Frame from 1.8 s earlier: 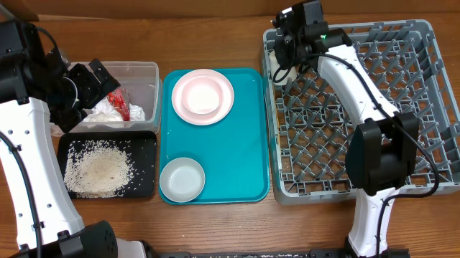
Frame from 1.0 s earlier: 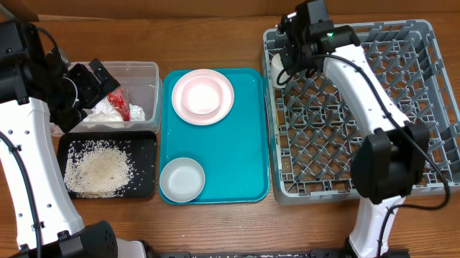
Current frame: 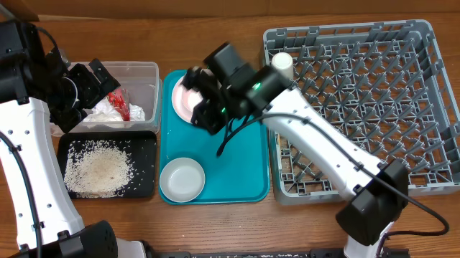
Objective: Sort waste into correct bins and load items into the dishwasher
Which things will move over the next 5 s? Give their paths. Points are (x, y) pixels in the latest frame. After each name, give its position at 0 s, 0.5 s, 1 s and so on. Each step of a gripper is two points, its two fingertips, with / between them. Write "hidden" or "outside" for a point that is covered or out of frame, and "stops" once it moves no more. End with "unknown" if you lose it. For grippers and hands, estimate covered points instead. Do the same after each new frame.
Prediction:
small pink bowl: (202, 95) (202, 95) (202, 95) hidden hidden hidden (260, 74) (304, 75) (294, 83) (285, 83) (284, 83)
robot's right gripper: (194, 125)/(197, 122) (184, 134)/(210, 111) (182, 105)/(189, 99) (181, 115)/(189, 108) (188, 116)/(192, 112) (194, 109)/(194, 109) (265, 77)/(266, 77) (311, 76)/(311, 76) (299, 80)/(299, 80) (291, 77)/(291, 77) (287, 70)/(287, 70)

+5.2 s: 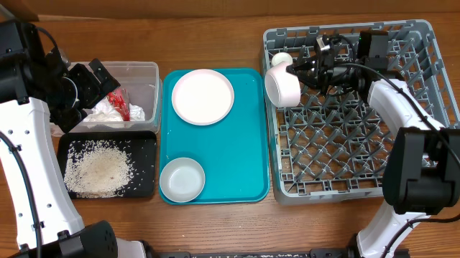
small pink bowl: (282, 85) (287, 89) (292, 93) (295, 96) (295, 96) hidden (295, 96) stops
grey bowl: (182, 180) (182, 180) (182, 180) (182, 180) (182, 180) (182, 180) (182, 180) (183, 180) (184, 179) (201, 164) (209, 154)
robot's right gripper: (287, 70)/(287, 71) (295, 73)/(295, 73) (305, 72)/(305, 76) (324, 68)/(324, 74) (315, 70)/(321, 74) (215, 134)/(226, 126) (181, 181)/(188, 172) (176, 189)/(176, 189) (192, 171)/(192, 171) (219, 144)/(219, 144) (199, 152)/(203, 150)

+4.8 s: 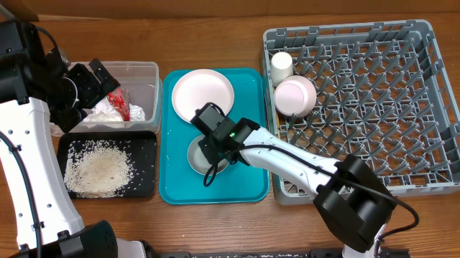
grey bowl: (209, 154) hidden (211, 155) (210, 155) (210, 155) (210, 155) (213, 157) (211, 158) (229, 140) (279, 115) (299, 119)
robot's right gripper: (212, 146)/(215, 144) (190, 165)/(199, 158) (192, 166)/(201, 159) (187, 173)/(195, 164) (191, 175)/(199, 167) (194, 175)/(199, 169) (198, 176)/(201, 172) (200, 174)/(200, 173) (201, 157)/(201, 157) (285, 107)/(285, 107) (310, 120)/(310, 120)

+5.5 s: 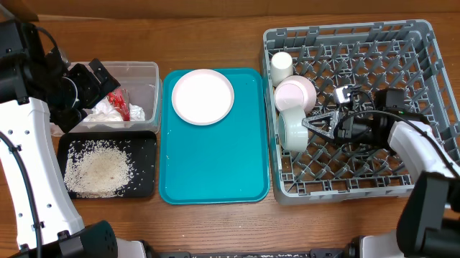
pink plate: (203, 97) (203, 97) (203, 97) (203, 97) (203, 97) (203, 97) (203, 98) (207, 101) (213, 118) (204, 137) (195, 145)
robot's right gripper: (303, 122)/(303, 123) (318, 120)/(318, 122) (334, 113)/(335, 117) (287, 85)/(298, 84) (212, 94)/(223, 88) (212, 108)/(212, 108) (206, 114)/(206, 114) (208, 122)/(209, 122) (208, 143)/(209, 143) (193, 170)/(195, 169) (197, 135)/(205, 130)

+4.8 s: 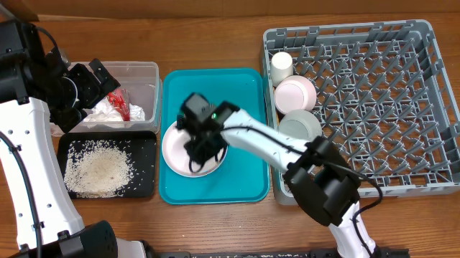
pink plate: (195, 145) (195, 145) (195, 145) (195, 145) (195, 145) (199, 142) (235, 100) (272, 57) (338, 56) (368, 60) (362, 67)
robot's right gripper: (194, 159)/(196, 157) (211, 130)/(220, 125) (216, 134)/(225, 128) (217, 133)/(224, 128) (220, 138)/(226, 134) (223, 136)/(223, 136) (229, 112)/(229, 112) (311, 52)/(312, 52) (406, 46)/(407, 46) (401, 64)/(401, 64) (398, 68)/(399, 68)

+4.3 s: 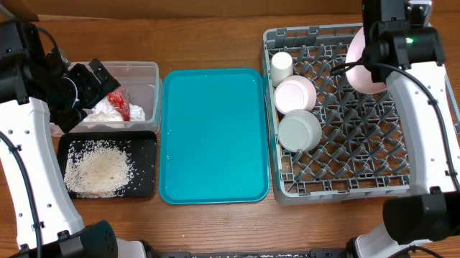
pink plate: (371, 57) (365, 64) (359, 71) (354, 74) (351, 72) (348, 71) stops
robot's right gripper: (413, 58)/(413, 58) (398, 67)/(399, 67) (395, 74)/(396, 74) (380, 71)/(382, 71) (356, 60)/(363, 60) (338, 53)/(364, 51) (294, 63)/(330, 58) (292, 63)/(328, 58) (292, 63)/(327, 58) (294, 60)/(331, 54) (333, 45)/(384, 35)

